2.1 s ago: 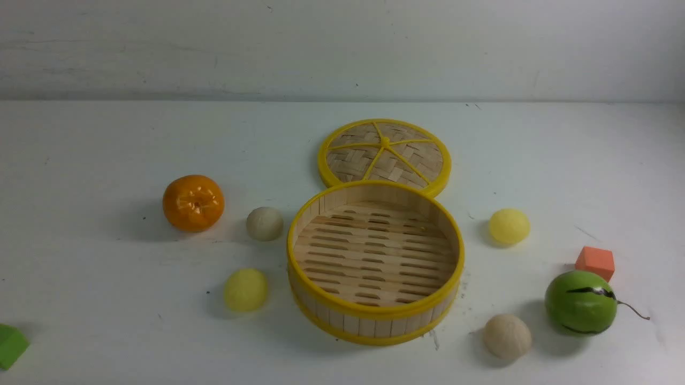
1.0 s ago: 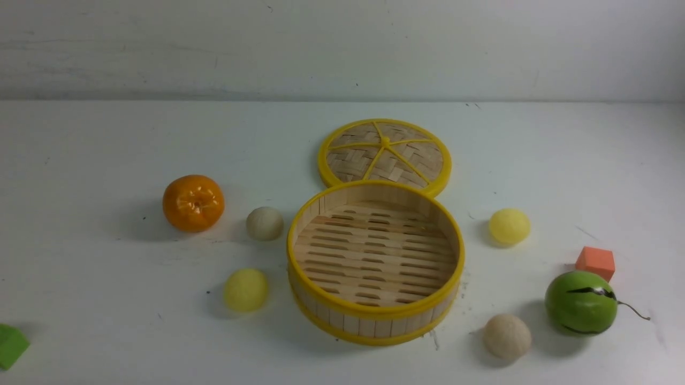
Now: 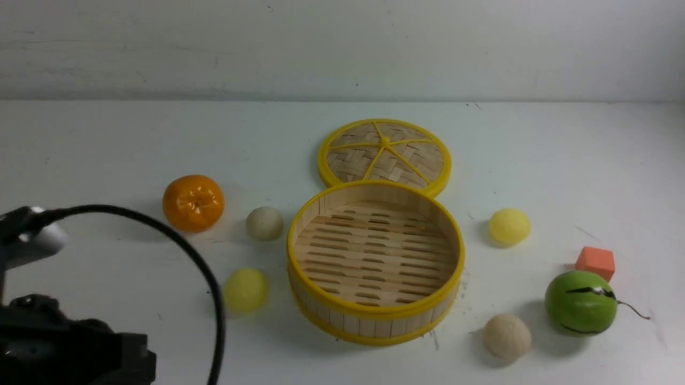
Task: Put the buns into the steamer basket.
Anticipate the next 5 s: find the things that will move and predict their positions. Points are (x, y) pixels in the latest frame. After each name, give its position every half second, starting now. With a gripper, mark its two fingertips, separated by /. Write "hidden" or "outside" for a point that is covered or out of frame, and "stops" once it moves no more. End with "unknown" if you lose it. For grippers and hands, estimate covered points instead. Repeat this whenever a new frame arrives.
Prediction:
yellow bun: (246, 290) hidden (246, 290) (246, 290) (246, 290) (256, 282) (309, 244) (341, 223) stops
robot's left gripper: (145, 361)/(145, 361) (261, 306)/(261, 306) (237, 265)/(244, 266) (247, 275)/(266, 277) (247, 277)/(265, 280) (252, 276)/(252, 276) (335, 176)/(335, 176) (349, 212)/(350, 213) (317, 162)/(351, 170) (253, 197)/(253, 197) (268, 201)/(288, 205)

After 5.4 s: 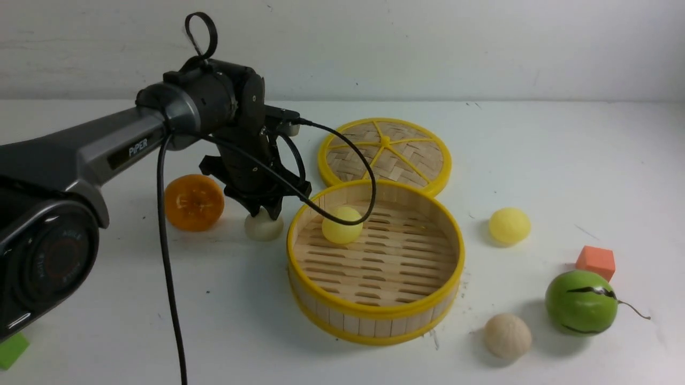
white bun: (264, 224) (261, 225) (299, 188) (317, 220) (325, 247) (331, 268) stops
robot's left gripper: (270, 207)/(288, 211) (272, 213)/(273, 213) (303, 166)/(303, 166) (361, 239)/(361, 239) (344, 252)/(346, 253) (328, 195)/(367, 208) (253, 206)/(253, 206) (160, 322)/(160, 322) (136, 344)/(136, 344) (137, 345)/(137, 345) (139, 349)/(139, 349)
robot's right gripper: outside outside outside outside outside outside outside outside outside (616, 346)/(639, 343) (502, 328)/(522, 322)

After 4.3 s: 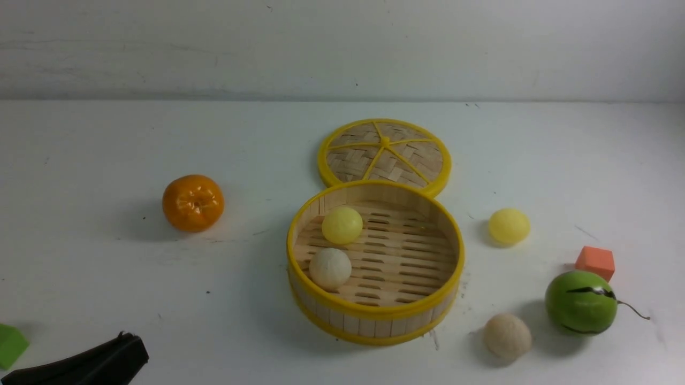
white bun: (507, 336) (507, 336) (507, 336) (511, 336) (514, 337) (455, 282) (396, 229) stops
robot's right gripper: outside (516, 322)/(535, 317) (496, 320)/(517, 315) (498, 325)/(519, 321) (512, 332)/(514, 331) (445, 205)/(447, 204) (392, 224)/(397, 223) (420, 194)/(453, 185) (511, 210)/(536, 210) (499, 220)/(522, 219) (504, 223)/(513, 223)

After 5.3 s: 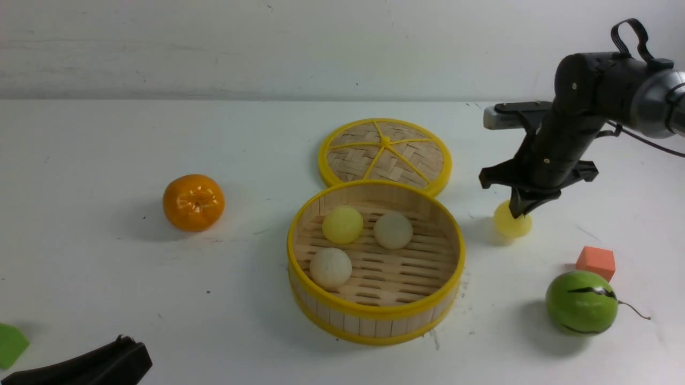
yellow bun: (513, 219) (463, 214) (391, 255) (391, 258) stops
robot's left gripper: (135, 347)/(143, 352) (134, 347)/(143, 352) (134, 347)/(143, 352) (133, 347)/(144, 352) (133, 347)/(144, 353) (133, 346)/(145, 353) (132, 347)/(146, 354) (132, 346)/(147, 355) (131, 347)/(148, 356) (63, 346)/(72, 346) outside
robot's right gripper: (514, 214)/(515, 213) (457, 210)/(459, 210) (388, 255)/(391, 254) (386, 259)/(416, 251) (550, 299)/(553, 298) (658, 361)/(658, 361) outside outside stops

